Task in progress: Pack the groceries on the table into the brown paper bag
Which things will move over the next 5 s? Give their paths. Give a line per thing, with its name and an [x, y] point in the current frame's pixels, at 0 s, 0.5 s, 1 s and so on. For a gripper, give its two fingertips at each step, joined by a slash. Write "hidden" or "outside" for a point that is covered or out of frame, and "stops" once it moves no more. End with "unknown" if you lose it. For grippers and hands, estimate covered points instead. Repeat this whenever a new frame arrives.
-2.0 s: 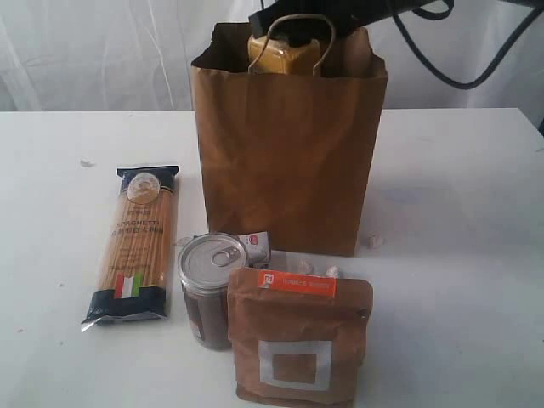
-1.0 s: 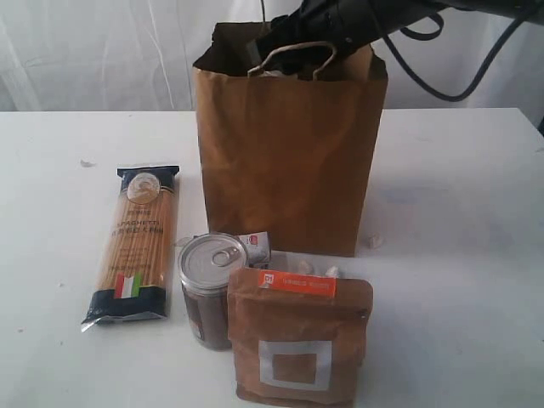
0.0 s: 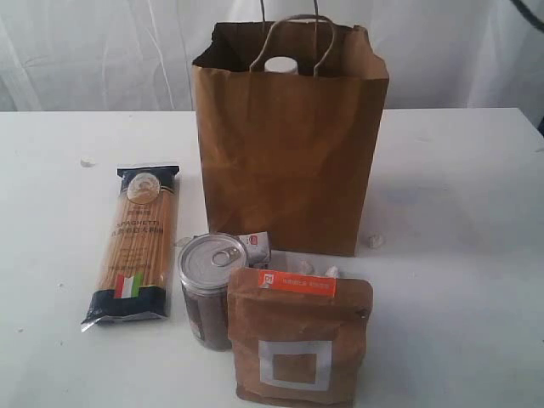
robot's right gripper: outside [368, 52]/[369, 52] [393, 244]/[393, 244] [412, 259]/[412, 259] [346, 198]/[346, 198] [205, 227]/[205, 227] [165, 235]/[216, 195] [172, 272]/[236, 213] [172, 297]/[234, 239] [191, 312]/[244, 258] [183, 294]/[229, 250]

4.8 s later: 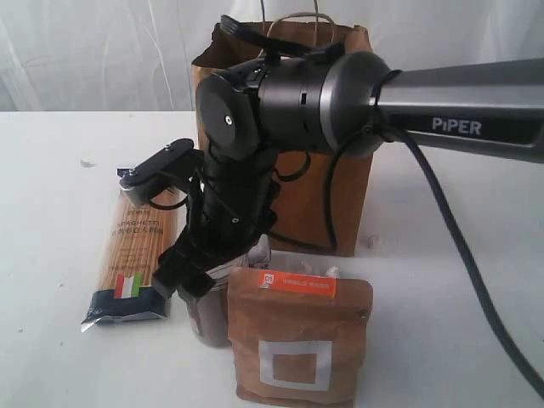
dark can with silver pull-tab lid: [216, 289] [217, 290] [218, 289] [164, 254] [167, 153] hidden hidden [329, 2] [339, 11] [337, 28] [308, 14]
robot's right gripper: [189, 299]/[235, 253] [187, 297]/[232, 254] [189, 299]/[236, 256] [130, 269]/[191, 231] [124, 157]/[197, 116] outside outside outside outside outside outside

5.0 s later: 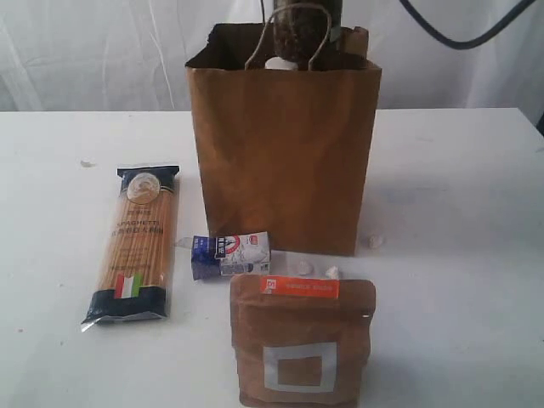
dark can with silver pull-tab lid: [308, 14] [342, 45] [342, 92] hidden hidden hidden hidden hidden hidden hidden hidden
brown paper bag with handles: [284, 139] [292, 139] [292, 139] [296, 139] [298, 139] [295, 139] [299, 139] [303, 139] stops
robot's right gripper: outside outside [300, 37]/[360, 18] [302, 65]/[360, 46] [313, 75]/[371, 57] [316, 82]/[374, 62] [315, 86]/[383, 57] [319, 43]/[395, 14] [383, 10]/outside [436, 63]/[526, 6] [501, 134]/outside

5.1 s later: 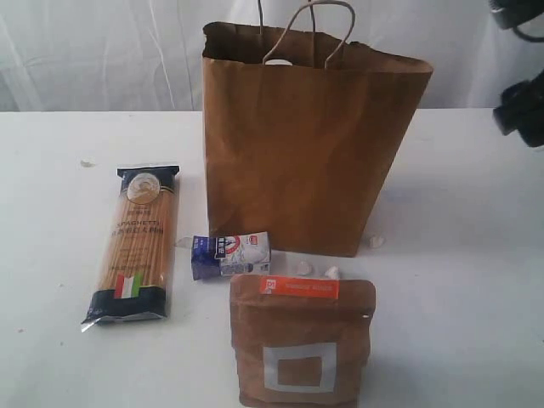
robot's right gripper: [531, 128]/outside outside outside outside outside outside outside outside stops

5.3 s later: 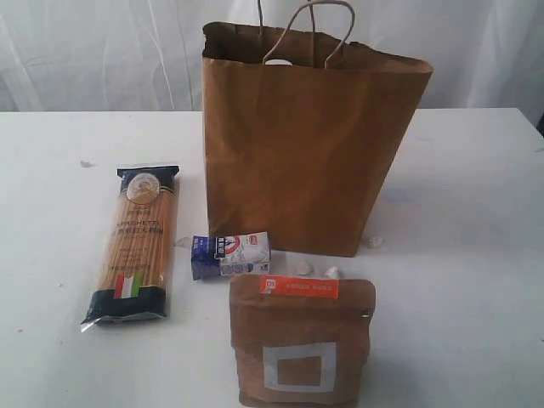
small blue and white carton: [230, 256] [230, 256] [230, 256] [230, 256] [230, 256] [230, 256] [230, 256] [228, 263] [213, 278] [179, 238] [152, 138]
robot's left gripper: outside outside [169, 271]/[170, 274] [147, 313]/[148, 316] [210, 216]/[217, 260] [217, 218]/[242, 263] [225, 223]/[236, 270] [221, 243]/[228, 281] [198, 265]/[207, 302] [163, 259]/[179, 293] [118, 234]/[137, 272]

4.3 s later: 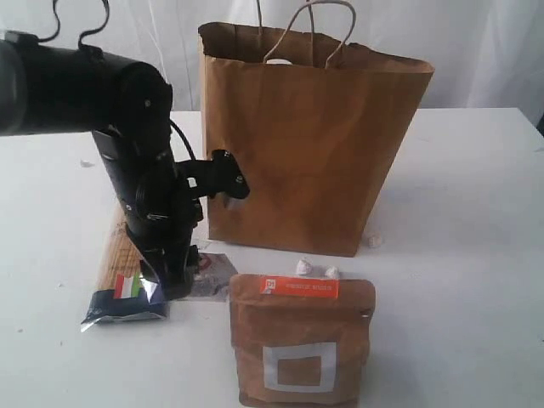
yellow bottle with white cap: [279, 132] [279, 132] [279, 132] [279, 132] [279, 132] [278, 132] [277, 137] [274, 147] [271, 158] [269, 168] [269, 168]
small blue and white carton: [190, 278] [163, 178] [136, 79] hidden hidden [262, 30] [257, 33] hidden hidden hidden hidden
robot's left gripper: [178, 256]/[194, 290] [147, 256]/[166, 291] [65, 94]/[93, 139] outside outside/[277, 26] [231, 28]/[261, 61] [218, 29]/[254, 62] [211, 39]/[247, 73] outside/[248, 34] outside/[246, 27] outside

